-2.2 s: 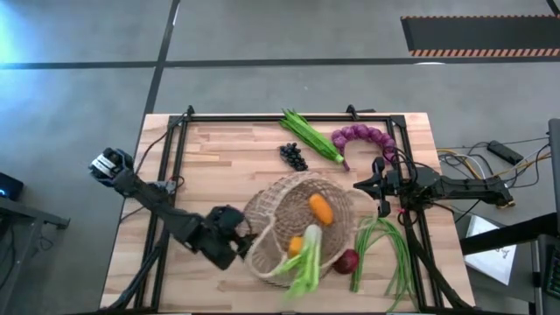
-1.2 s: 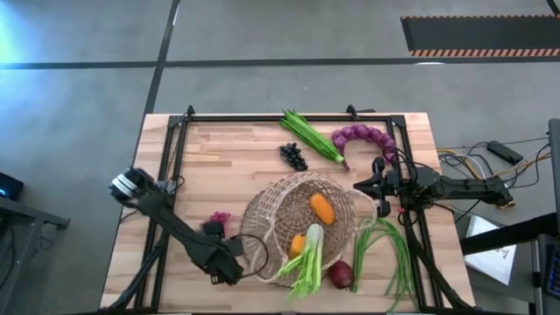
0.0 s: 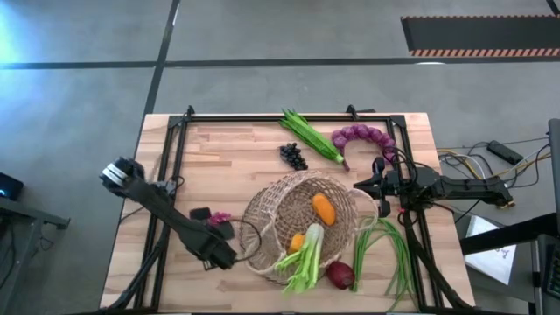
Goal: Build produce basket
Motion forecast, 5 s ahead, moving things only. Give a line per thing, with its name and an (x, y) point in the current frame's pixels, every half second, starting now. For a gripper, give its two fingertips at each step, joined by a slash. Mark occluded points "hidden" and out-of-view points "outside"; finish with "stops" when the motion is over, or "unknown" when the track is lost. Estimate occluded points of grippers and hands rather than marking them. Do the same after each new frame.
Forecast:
red grape bunch: (215, 223) (219, 213) (247, 207) (247, 207) (247, 207) (247, 207) (250, 205) (250, 204) (250, 203) (250, 202) (276, 202)
robot's left gripper: (210, 238)/(210, 238) (218, 197)/(218, 197) (254, 189)/(254, 189) (246, 182)/(246, 182) (228, 200)/(231, 206) (240, 193)/(242, 203) (242, 203)/(242, 211) (242, 205)/(242, 213) (248, 206)/(248, 212) (244, 200)/(244, 200) (249, 172)/(249, 172)

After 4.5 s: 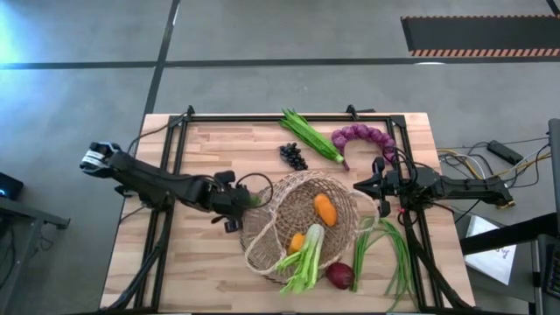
wicker basket: (299, 227) (299, 227) (299, 227) (298, 226) (297, 225) (296, 224) (289, 221) (276, 216) (255, 213) (247, 211) (246, 210)
pale green celery: (305, 258) (305, 258) (305, 258) (304, 257) (303, 254) (301, 252) (291, 249) (273, 243) (245, 235) (231, 233) (226, 231)
oblong orange fruit: (326, 209) (326, 209) (326, 209) (325, 208) (323, 205) (322, 203) (315, 201) (302, 197) (278, 193) (267, 192) (266, 192)
small yellow-orange fruit: (297, 244) (297, 244) (297, 244) (297, 243) (296, 240) (295, 238) (288, 235) (275, 230) (247, 226) (234, 225) (233, 225)
red grape bunch: (248, 202) (274, 202) (299, 202) (306, 202) (306, 201) (305, 200) (299, 196) (286, 187) (261, 181) hidden (246, 179)
robot's left gripper: (244, 202)/(244, 202) (248, 174)/(248, 174) (289, 182)/(289, 182) (315, 205)/(315, 205) (309, 197)/(309, 197) (311, 186)/(311, 196) (301, 201)/(302, 210) (256, 202)/(256, 207) (232, 188)/(232, 192) (263, 188)/(264, 193) (307, 171)/(308, 177)

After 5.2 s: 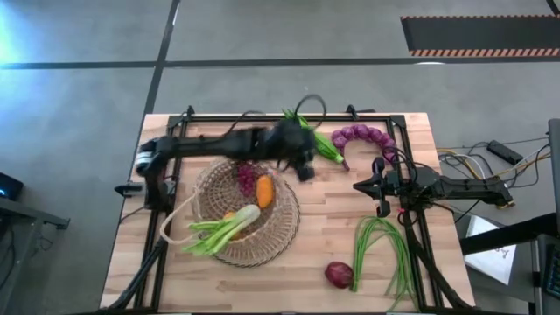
black grape bunch: (293, 157) (293, 157) (293, 157) (294, 157) (297, 158) (300, 158) (297, 136) (287, 160) (276, 167) (266, 157) (253, 165)
robot's left gripper: (317, 143)/(319, 147) (285, 136)/(287, 139) (271, 134)/(273, 144) (284, 143)/(285, 153) (286, 145)/(287, 148) (295, 144)/(295, 144) (294, 124)/(294, 124) (283, 145)/(283, 145) (259, 161)/(259, 161) (267, 144)/(267, 144) (244, 165)/(244, 165)

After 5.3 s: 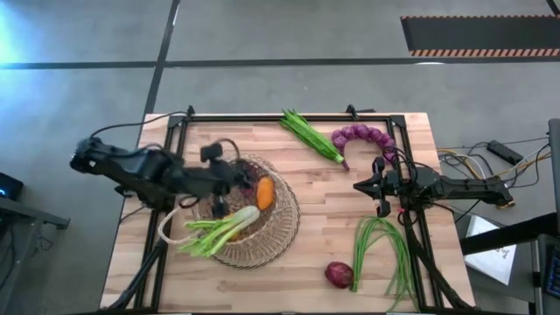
wicker basket: (245, 211) (245, 211) (242, 209) (238, 206) (236, 204) (243, 205) (255, 208) (252, 203) (240, 193) stops
pale green celery: (222, 231) (220, 230) (215, 226) (209, 220) (207, 218) (225, 221) (256, 226) (268, 219) (267, 204) (266, 201) (264, 201)
oblong orange fruit: (265, 192) (265, 191) (261, 189) (258, 186) (259, 185) (269, 186) (286, 189) (279, 181) (257, 167) (252, 164) (251, 164)
small yellow-orange fruit: (231, 227) (230, 228) (226, 226) (222, 221) (220, 220) (232, 221) (251, 224) (256, 217) (251, 203) stops
red grape bunch: (248, 180) (248, 180) (246, 178) (244, 173) hidden hidden (271, 179) hidden hidden (227, 171) (227, 170)
black grape bunch: (242, 176) (237, 192) hidden hidden hidden hidden (251, 207) (246, 202) (237, 196) stops
robot's left gripper: (244, 180)/(244, 180) (235, 189)/(235, 189) (226, 181)/(226, 181) (226, 171)/(227, 173) (246, 173)/(250, 183) (310, 188)/(311, 201) (288, 169)/(291, 180) (229, 154)/(235, 162) (259, 153)/(265, 163) (304, 205)/(306, 217) (283, 250)/(284, 263)

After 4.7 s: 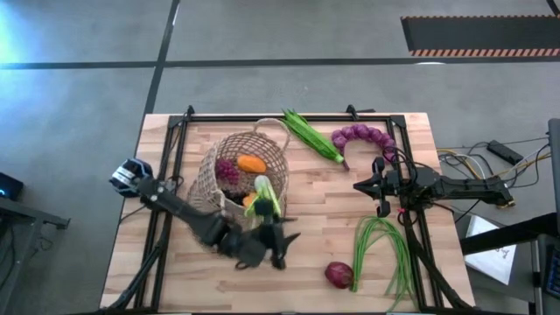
bundle of long green beans: (383, 254) (383, 254) (383, 254) (383, 254) (383, 254) (383, 254) (383, 254) (383, 254) (382, 254) (376, 237) (373, 233)
robot's left gripper: (297, 220)/(300, 232) (273, 249)/(275, 261) (263, 234)/(267, 245) (274, 240)/(278, 252) (270, 245)/(272, 257) stops
robot's right gripper: (353, 188)/(353, 187) (354, 187)/(354, 186) (354, 186)/(354, 185) (351, 197)/(351, 196) (348, 210)/(348, 209) (367, 230)/(368, 219) (380, 235)/(383, 219) (379, 234)/(378, 222) (370, 227)/(370, 226) (370, 204)/(370, 204) (358, 198)/(358, 197)

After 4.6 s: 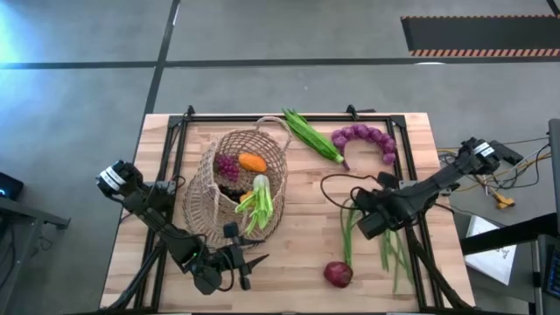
pale green celery: (260, 201) (260, 201) (260, 201) (260, 201) (260, 201) (260, 201) (260, 201) (268, 196) (276, 190) stops
small yellow-orange fruit: (248, 199) (248, 199) (248, 199) (248, 199) (248, 199) (248, 199) (248, 199) (254, 196) (261, 193) stops
bundle of long green beans: (374, 234) (373, 233) (372, 231) (371, 231) (371, 231) (370, 229) (361, 223) (357, 225) (353, 227) stops
robot's left gripper: (266, 242)/(269, 254) (266, 242)/(269, 254) (266, 242)/(269, 254) (266, 242)/(269, 254) (266, 242)/(269, 254) (266, 242)/(269, 254) (272, 239)/(275, 251) (301, 243)/(298, 260) (304, 228)/(305, 244) (302, 229)/(303, 239) (302, 228)/(304, 238)
robot's right gripper: (368, 201)/(368, 201) (360, 195)/(360, 195) (364, 198)/(364, 191) (347, 224)/(339, 215) (346, 231)/(335, 224) (341, 223)/(340, 222) (331, 206)/(331, 205) (322, 206)/(322, 206) (320, 209)/(320, 209) stops

